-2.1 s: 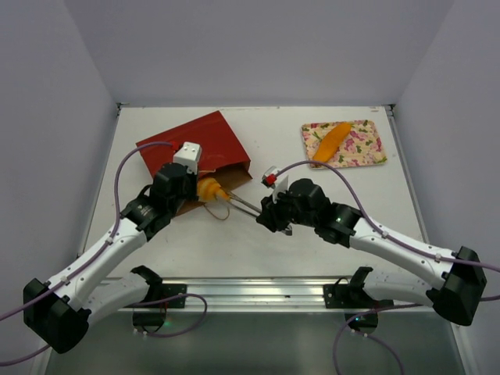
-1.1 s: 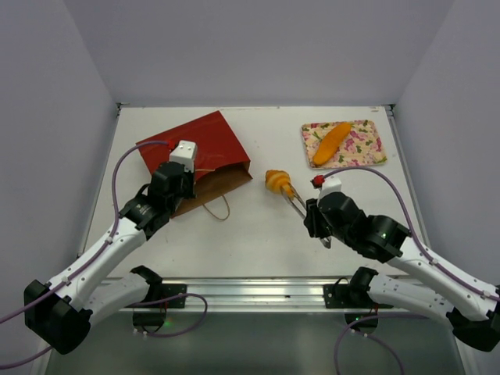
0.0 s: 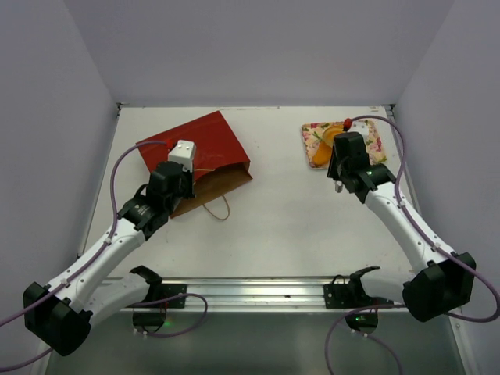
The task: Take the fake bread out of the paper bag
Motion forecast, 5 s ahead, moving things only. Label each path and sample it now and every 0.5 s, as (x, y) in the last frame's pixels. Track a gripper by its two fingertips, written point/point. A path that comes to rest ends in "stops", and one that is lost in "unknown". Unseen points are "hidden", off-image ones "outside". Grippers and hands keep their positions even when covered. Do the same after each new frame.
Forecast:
striped croissant: (334, 138) (357, 134) (360, 137) stops
metal tongs: (337, 166) (358, 157) (360, 155) (358, 154) (358, 155) (350, 167) (319, 177) (295, 197) (272, 214) (260, 211) (250, 205)
robot's right gripper: (334, 168)/(343, 169) (355, 158)/(363, 162) (356, 160)/(363, 164) (353, 156)/(364, 161) (353, 158)/(364, 163) (346, 169)/(357, 173) (318, 182)/(329, 183) (295, 204)/(306, 202) (274, 223)/(283, 217) (262, 221)/(272, 214) (252, 207)/(262, 201)

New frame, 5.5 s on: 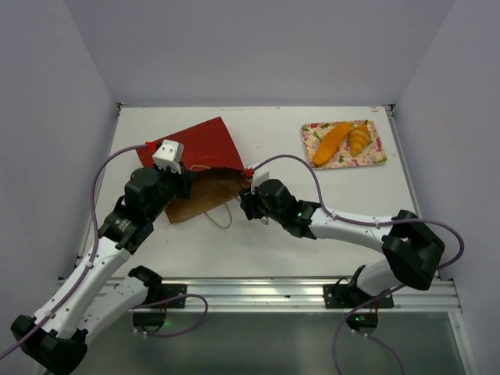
red paper bag: (193, 167) (193, 170) (192, 171) (192, 171) (192, 173) (185, 181) (182, 186) (182, 187) (177, 184) (173, 180) (172, 180)
triangular sandwich: hidden hidden hidden hidden hidden hidden (210, 185) (215, 190) (212, 187) (209, 175) (209, 183)
metal tongs: (241, 199) (234, 197) (227, 194) (221, 190) (219, 191) (221, 197) (233, 207) (242, 214) (238, 208) (234, 190) (239, 197)
robot's left gripper: (195, 171)/(195, 171) (195, 169)/(195, 169) (195, 169)/(195, 169) (195, 169)/(195, 169) (196, 170)/(196, 170) (193, 169)/(193, 169) (190, 168)/(190, 168) (187, 172)/(187, 172) (178, 173)/(178, 173) stops
robot's right gripper: (241, 204)/(252, 197) (236, 203)/(248, 196) (233, 201)/(245, 194) (229, 196)/(239, 190) (227, 198)/(235, 192) (224, 207)/(231, 202) (233, 215)/(239, 209) (245, 221)/(252, 216) (238, 215)/(245, 211) (235, 196)/(241, 192) (240, 203)/(246, 199)

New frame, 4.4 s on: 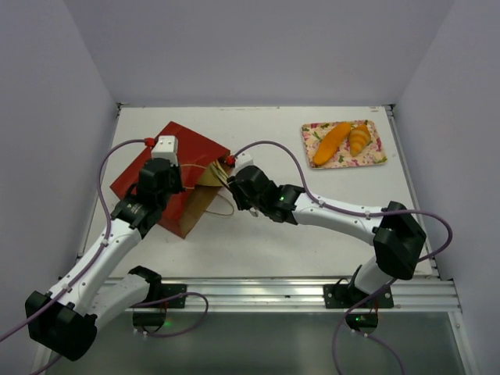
triangular sandwich: (209, 173) (207, 181) (226, 188) (239, 191) (244, 193) (245, 198) stops
metal tongs: (234, 189) (236, 196) (260, 205) (272, 211) (275, 216) (276, 217) (282, 218) (300, 225) (301, 228) (300, 231) (294, 230)
robot's right gripper: (235, 196)/(241, 192) (237, 202)/(243, 198) (261, 210)/(267, 206) (273, 216)/(279, 212) (274, 222)/(283, 217) (275, 224)/(285, 219) (280, 223)/(290, 219) (298, 231)/(309, 228) (297, 235)/(308, 232) (294, 239)/(304, 236) (290, 239)/(302, 237)

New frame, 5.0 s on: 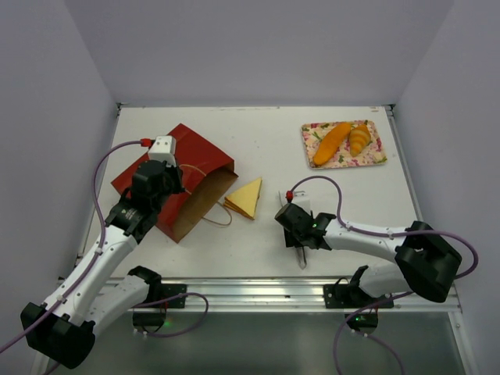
triangular sandwich: (245, 199) (245, 199) (245, 199) (245, 199) (245, 199) (245, 199) (244, 198) (246, 196) (259, 179) (282, 161) (298, 147)
metal tongs: (295, 230) (291, 227) (293, 229) (292, 228) (288, 227) (280, 225) (273, 221) (276, 217) (286, 203) (301, 182) (313, 162)
robot's right gripper: (290, 239)/(302, 237) (286, 237)/(299, 235) (293, 237)/(301, 236) (290, 234)/(299, 233) (285, 232)/(294, 231) (276, 231)/(287, 230) (271, 226)/(281, 225) (270, 228)/(276, 227) (284, 207)/(290, 206) (296, 188)/(302, 189) (310, 165)/(316, 166)

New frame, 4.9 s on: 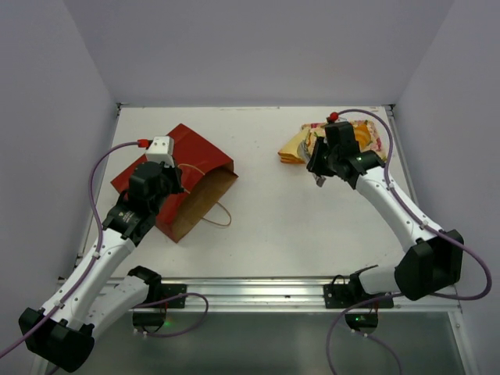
red paper bag: (175, 182) (175, 182) (175, 182) (175, 182) (175, 182) (175, 182) (175, 182) (178, 183) (190, 190) (196, 193) (197, 194)
triangular sandwich: (297, 148) (308, 131) (313, 131) stops
metal tongs: (312, 164) (323, 144) (331, 142) (333, 143) (334, 148) (314, 162) (281, 195) (252, 213) (237, 213) (232, 214) (228, 216)
robot's left gripper: (180, 170)/(180, 170) (180, 170)/(180, 170) (180, 170)/(180, 170) (180, 170)/(180, 170) (180, 170)/(180, 170) (180, 170)/(180, 170) (181, 170)/(181, 170) (196, 173)/(196, 173) (208, 178)/(208, 178) (215, 185)/(215, 185) (216, 186)/(216, 186)
robot's right gripper: (309, 166)/(315, 168) (318, 144)/(324, 146) (329, 144)/(334, 147) (330, 146)/(340, 151) (332, 144)/(342, 149) (313, 165)/(323, 167) (278, 204)/(289, 201) (251, 222)/(260, 216) (237, 222)/(247, 216) (231, 218)/(241, 215) (225, 220)/(235, 220)

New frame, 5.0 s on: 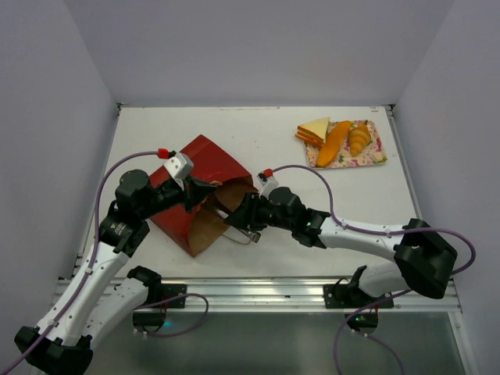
red paper bag: (197, 195) (197, 195) (196, 194) (194, 192) (194, 191) (195, 192) (194, 192) (188, 188) (183, 186) (178, 187) (176, 188)
pale round bagel: hidden hidden hidden hidden hidden hidden hidden (207, 194) (221, 196) (246, 188) (275, 161)
metal tongs: (228, 216) (225, 215) (222, 213) (218, 211) (216, 208) (216, 206) (223, 206) (243, 212) (266, 218) (285, 214) (305, 188)
robot's left gripper: (216, 186)/(216, 186) (215, 186)/(215, 186) (215, 186)/(215, 186) (215, 186)/(215, 186) (215, 186)/(215, 186) (215, 186)/(215, 186) (212, 181)/(212, 181) (196, 170)/(196, 170) (183, 167)/(183, 167) (179, 175)/(179, 175) (178, 179)/(178, 179)
robot's right gripper: (225, 220)/(235, 221) (222, 224)/(232, 225) (220, 217)/(229, 219) (216, 215)/(226, 217) (215, 212)/(224, 214) (217, 210)/(222, 211) (219, 207)/(223, 208) (240, 215)/(245, 216) (268, 222)/(273, 222) (287, 219)/(293, 219) (299, 195)/(306, 196)

